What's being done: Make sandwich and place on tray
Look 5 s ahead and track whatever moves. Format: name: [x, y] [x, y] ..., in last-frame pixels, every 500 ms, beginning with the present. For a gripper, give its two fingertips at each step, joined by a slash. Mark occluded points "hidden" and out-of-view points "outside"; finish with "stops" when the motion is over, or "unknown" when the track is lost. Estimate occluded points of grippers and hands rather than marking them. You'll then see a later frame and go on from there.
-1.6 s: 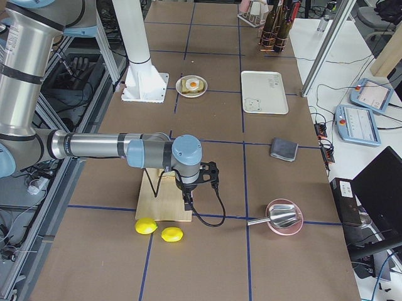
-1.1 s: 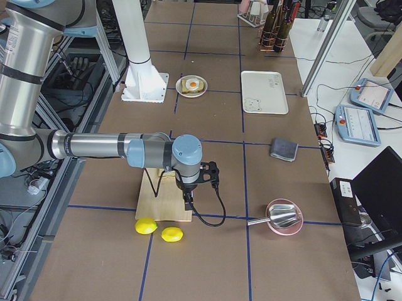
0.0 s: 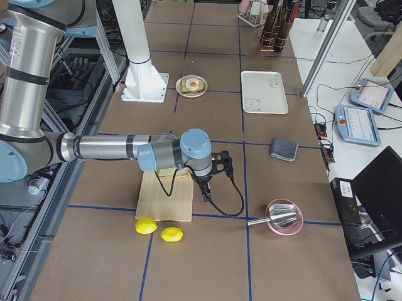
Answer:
robot's right gripper: [202, 177]/[206, 197] [198, 166]/[202, 185] [193, 161]/[194, 179] [189, 163]/[189, 178] [185, 167]/[186, 179] [182, 169]/[182, 181] [181, 169]/[182, 179] [181, 171]/[181, 178] [181, 175]/[181, 176] [182, 170]/[182, 171] [187, 152]/[187, 153]

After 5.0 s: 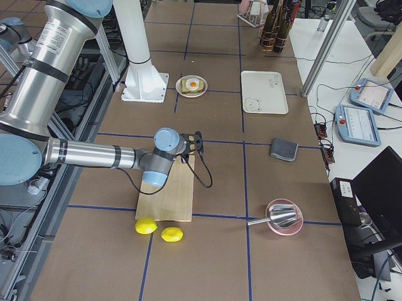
robot's right gripper: [188, 149]/[189, 150] [205, 115]/[205, 116] [205, 87]/[205, 88] [197, 84]/[197, 85] [198, 86]/[198, 87] [199, 86]/[199, 87] [204, 84]/[205, 94] [217, 88]/[219, 101] [227, 114]/[232, 127] [222, 153]/[228, 170] [206, 183]/[211, 204]

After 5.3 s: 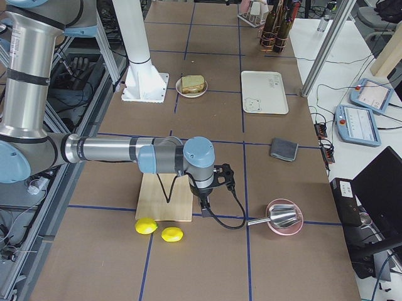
plain bread slice: [193, 82] [193, 82] [193, 82] [193, 82] [193, 82] [193, 82] [191, 82] [189, 82] [196, 79] [204, 76] [228, 74]
white round plate: [192, 87] [192, 87] [192, 87] [192, 87] [192, 87] [192, 87] [191, 87] [190, 86] [198, 83] [205, 80] [229, 77]
bread slice with fried egg: [192, 86] [192, 86] [192, 86] [192, 86] [192, 86] [192, 86] [191, 86] [189, 86] [197, 83] [205, 79] [229, 77]
robot's left gripper: [233, 10]/[225, 12] [219, 36]/[214, 38] [206, 57]/[204, 60] [202, 69]/[202, 72] [195, 74]/[195, 76] [192, 77]/[191, 78] [190, 79]/[189, 80] [189, 80]/[189, 80] [190, 78]/[190, 78] [202, 73]/[202, 73] [226, 66]/[226, 66]
robot's right gripper: [196, 197]/[200, 219] [188, 204]/[191, 227] [188, 205]/[191, 227] [189, 204]/[192, 227] [190, 204]/[192, 227] [189, 204]/[192, 227] [189, 205]/[192, 228] [189, 206]/[191, 229] stops

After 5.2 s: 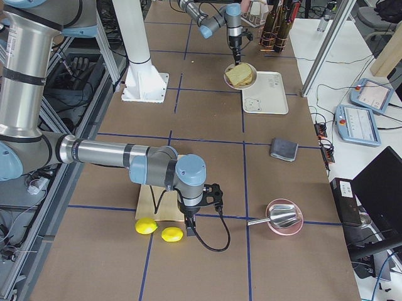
plain bread slice: [239, 73] [258, 80] [266, 84] [267, 85] stops
white round plate: [241, 76] [260, 81] [268, 85] [268, 88] stops
bread slice with fried egg: [240, 77] [259, 83] [267, 86] [267, 88] stops
robot's left gripper: [237, 66]/[237, 67] [260, 70]/[260, 71] [264, 75]/[265, 76] [264, 67]/[266, 72] [255, 45]/[253, 52] [243, 16]/[238, 22] outside/[229, 0] outside outside stops

